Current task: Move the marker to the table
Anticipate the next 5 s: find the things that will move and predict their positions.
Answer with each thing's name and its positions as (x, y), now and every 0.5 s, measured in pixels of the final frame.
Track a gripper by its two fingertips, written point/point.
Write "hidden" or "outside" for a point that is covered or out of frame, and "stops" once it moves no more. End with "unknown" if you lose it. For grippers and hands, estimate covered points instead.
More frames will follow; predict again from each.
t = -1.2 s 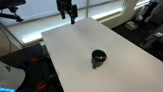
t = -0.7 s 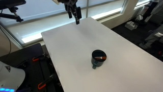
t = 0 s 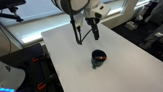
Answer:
red marker: (100, 58) (100, 58) (100, 58) (100, 58) (100, 58) (101, 58) (101, 56) (101, 50) (102, 39) (93, 42) (85, 46)
gripper: (97, 39)/(94, 31) (100, 45)/(100, 35) (101, 48)/(101, 38) (103, 54)/(104, 44) (102, 60)/(103, 52) (102, 59)/(102, 57) (102, 58)/(102, 56) (103, 51)/(103, 49) (104, 35)/(103, 33) (86, 32)/(86, 30) (82, 41)/(81, 40)

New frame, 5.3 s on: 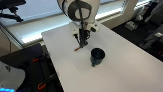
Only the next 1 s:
red marker: (80, 48) (81, 51) (81, 55)
gripper: (82, 48)/(81, 46) (83, 55)/(82, 52) (85, 57)/(80, 51)

